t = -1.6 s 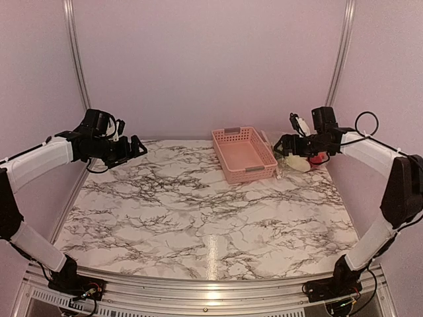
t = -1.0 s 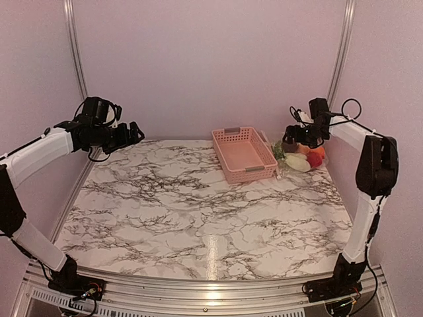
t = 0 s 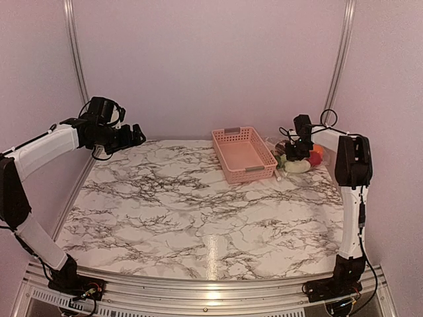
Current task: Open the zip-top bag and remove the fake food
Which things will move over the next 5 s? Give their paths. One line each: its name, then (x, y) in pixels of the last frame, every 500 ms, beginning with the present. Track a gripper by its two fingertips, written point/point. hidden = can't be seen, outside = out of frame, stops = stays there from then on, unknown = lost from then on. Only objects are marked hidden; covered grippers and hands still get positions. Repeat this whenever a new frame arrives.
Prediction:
clear zip-top bag: (297, 155) (297, 155) (297, 155) (296, 155) (299, 150) (304, 141) (305, 132) (273, 115) (192, 146) (179, 175) (176, 172)
white toy radish with green leaves: (293, 165) (294, 165) (294, 164) (294, 164) (299, 158) (309, 147) (310, 131) (279, 112) (202, 144) (185, 172) (181, 172)
white toy radish with green leaves: (291, 159) hidden hidden hidden hidden hidden (301, 134) (275, 125) (200, 157) (183, 182) (181, 182)
dark red toy apple: (284, 147) (285, 147) (286, 147) hidden hidden hidden (290, 127) (253, 122) (175, 158) (163, 190) (157, 184)
yellow toy lemon: hidden hidden hidden hidden hidden hidden (296, 147) (270, 141) (194, 175) (188, 198) (181, 196)
toy orange: (317, 151) hidden hidden hidden hidden hidden (310, 163) (288, 147) (210, 180) (202, 196) (196, 194)
bright red toy fruit: (314, 158) (314, 158) (314, 158) (313, 159) (315, 159) (317, 158) (319, 157) (300, 136) (225, 166) (210, 180) (208, 183)
bright red toy fruit: hidden hidden hidden (305, 142) hidden hidden (297, 158) (267, 153) (187, 189) (180, 210) (172, 205)
robot's left gripper: (124, 147)/(145, 139) (124, 146)/(146, 140) (124, 147)/(146, 141) (124, 148)/(145, 142) (121, 147)/(142, 139) (122, 149)/(143, 142) (120, 146)/(141, 138) (123, 133)/(142, 125) (128, 114)/(145, 111) (144, 128)/(160, 134) (166, 141)/(174, 148)
robot's right gripper: (290, 159)/(290, 159) (289, 149)/(298, 149) (277, 177)/(289, 174) (271, 178)/(284, 174) (284, 173)/(286, 172) (313, 151)/(314, 151) (323, 105)/(324, 105) (289, 73)/(290, 73) (213, 103)/(214, 102) (185, 133)/(186, 133) (187, 131)/(188, 131)

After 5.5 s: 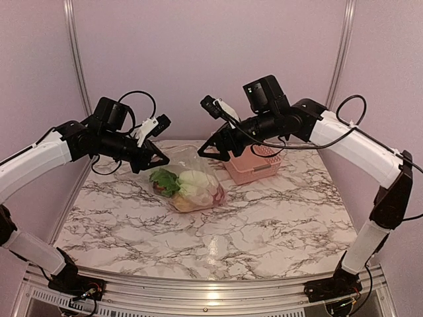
clear zip-top bag: (180, 178) (179, 179) (179, 181) (179, 179) (178, 180) (178, 180) (179, 183) (182, 188) (187, 181) (193, 179) (195, 177)
white toy radish with green leaves: (187, 179) (185, 181) (185, 185) (185, 184) (185, 183) (186, 183) (188, 185) (198, 187) (205, 185) (213, 182) (217, 179)
white toy radish with green leaves: (187, 191) (186, 193) (187, 197) (187, 196) (187, 196) (189, 196) (190, 197) (193, 196) (186, 188) (192, 183) (195, 182)
dark red toy apple: (163, 187) (160, 188) (159, 191) (160, 190) (160, 192) (162, 194) (163, 197) (167, 203) (171, 199) (177, 195) (182, 194)
yellow toy lemon: (184, 202) (180, 204) (179, 208) (180, 207) (181, 208) (184, 210) (186, 210) (191, 212) (194, 209) (199, 205) (205, 204)
bright red toy fruit: (215, 194) (214, 199) (214, 206) (215, 204) (215, 203) (217, 200) (218, 200) (219, 200) (219, 198) (222, 197) (227, 195)
bright red toy fruit: hidden hidden (173, 215) (174, 213) (175, 213) (177, 214) (178, 215) (182, 216) (181, 214) (184, 213) (191, 212)
robot's left gripper: (168, 161)/(168, 161) (167, 157)/(167, 157) (168, 156)/(168, 156) (168, 155)/(168, 155) (172, 132)/(176, 140) (192, 128)/(195, 139) (200, 139)/(200, 142) (192, 148)/(193, 150) (172, 154)/(173, 156) (143, 165)/(144, 167) (142, 153)/(148, 162)
robot's right gripper: (198, 153)/(208, 144) (206, 169)/(213, 154) (196, 153)/(198, 149) (196, 146)/(196, 146) (195, 146)/(195, 146) (194, 147)/(194, 147) (194, 147)/(194, 147) (196, 153)/(196, 153) (212, 145)/(212, 145) (227, 139)/(227, 139) (219, 137)/(219, 137)

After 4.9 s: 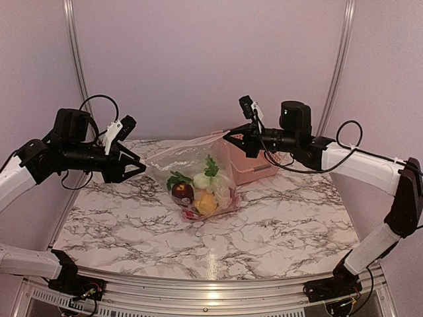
clear zip-top bag: (196, 176) (190, 180) (189, 180) (189, 180) (173, 176) (126, 180) (130, 200) (138, 207) (141, 210) stops
white toy radish with green leaves: (218, 179) (213, 178) (212, 178) (212, 179) (200, 175) (133, 180) (133, 192) (140, 197) (144, 199) stops
white toy radish with green leaves: (196, 181) (191, 185) (190, 185) (190, 185) (178, 183) (125, 185) (135, 200) (143, 205) (147, 207) stops
dark red toy apple: (182, 193) (179, 200) (178, 200) (178, 198) (168, 199) (122, 199) (130, 213) (139, 219) (143, 221) stops
yellow toy lemon: (205, 203) (203, 205) (203, 205) (202, 205) (192, 202) (131, 198) (129, 206) (132, 209) stops
toy orange: hidden hidden hidden hidden hidden (108, 191) (112, 203) (115, 204) stops
bright red toy fruit: (227, 195) (226, 193) (225, 193) (225, 194) (215, 189) hidden (116, 193) (119, 195) stops
bright red toy fruit: (191, 212) (190, 214) (190, 214) (190, 214) (181, 213) (114, 208) (109, 220) (111, 222) stops
robot's left gripper: (139, 161)/(145, 169) (163, 140)/(168, 147) (173, 144)/(177, 151) (173, 152)/(174, 154) (155, 147)/(155, 147) (127, 136)/(127, 136) (156, 171)/(156, 171) (175, 181)/(175, 181) stops
robot's right gripper: (223, 136)/(223, 136) (207, 141)/(207, 141) (207, 141)/(207, 141) (207, 141)/(207, 141) (189, 136)/(189, 136) (141, 139)/(141, 139) (182, 162)/(188, 161) (191, 176)/(197, 179) (179, 201)/(185, 206) (175, 192)/(179, 198) (174, 201)/(177, 206)

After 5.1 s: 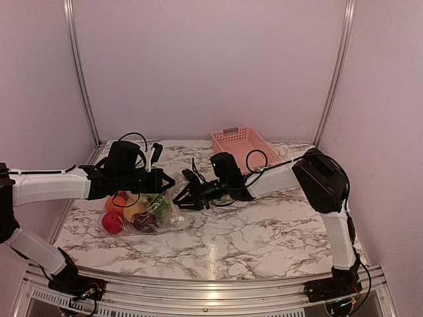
clear zip-top bag: (143, 209) (147, 208) (150, 208) (151, 209) (150, 210) (149, 211) (149, 211) (149, 211) (150, 211) (151, 211) (153, 208)
white toy radish with green leaves: (145, 199) (149, 196) (152, 196) (153, 199) (153, 200) (152, 200) (151, 199) (151, 198) (152, 199) (157, 202) (162, 199)
white toy radish with green leaves: (147, 207) (152, 205) (156, 206) (156, 209) (156, 209) (156, 209) (156, 209) (156, 209) (156, 209) hidden hidden
dark red toy apple: (145, 222) (151, 221) (156, 221) (154, 224) (154, 224) (154, 225) (154, 225) (154, 225) (157, 224) (165, 223) (167, 218)
yellow toy lemon: (135, 210) (138, 212) (140, 213) (139, 215) (138, 215) (138, 215) (138, 215) (138, 215) (140, 216) (145, 220) (146, 220)
toy orange: (116, 205) (118, 206) (121, 207) (121, 207) (121, 206) (121, 207) (121, 207) (121, 207) (123, 207) (129, 209) (134, 209)
robot's left gripper: (174, 183)/(174, 183) (169, 180)/(169, 180) (167, 185)/(167, 185) (174, 190)/(174, 190) (175, 187)/(175, 187) (177, 188)/(177, 188) (177, 187)/(179, 186) (119, 173)/(132, 163) (111, 205)/(125, 195) (121, 202)/(125, 198) (122, 200)/(122, 200)
robot's right gripper: (174, 202)/(177, 206) (187, 206)/(187, 206) (199, 211)/(202, 211) (191, 184)/(193, 183) (182, 210)/(187, 206) (181, 208)/(191, 195) (169, 210)/(177, 195) (168, 217)/(175, 201) (163, 214)/(168, 201) (169, 214)/(171, 211) (175, 204)/(176, 203)

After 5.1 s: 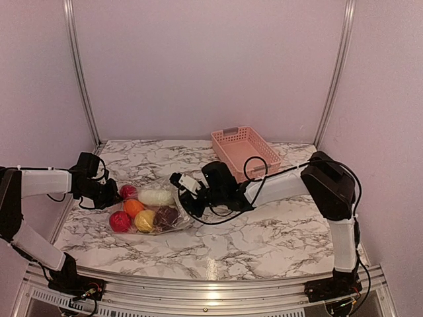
white toy radish with green leaves: (163, 198) (169, 196) (167, 198) (167, 198) (169, 199) (190, 192) (230, 162) (249, 138) (246, 154) stops
dark red toy apple: (167, 217) (174, 216) stops
yellow toy lemon: (146, 221) (154, 220) stops
robot's right gripper: (177, 202)/(177, 202) (186, 202)/(187, 202) (177, 194)/(177, 194) (182, 205)/(187, 197) (187, 204)/(187, 203) (203, 191)/(203, 191) (244, 163)/(244, 163) (255, 142)/(256, 142) (249, 153)/(257, 152) (244, 141)/(253, 139) (211, 182)/(216, 176)

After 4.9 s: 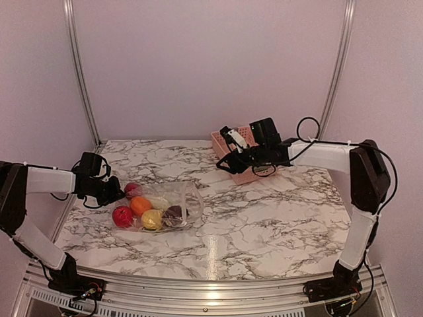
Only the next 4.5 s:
dark red toy apple: (174, 215) (174, 215) (174, 215) (176, 215) (178, 215) (175, 215) (178, 213) (183, 209) (196, 194) (220, 159)
robot's right gripper: (218, 165)/(224, 160) (195, 201)/(200, 195) (177, 212)/(184, 202) (168, 221)/(179, 207) (169, 229)/(179, 216) (181, 217)/(192, 205) (168, 218)/(180, 207) (170, 222)/(180, 213) (188, 200)/(199, 194) (213, 159)/(223, 156)

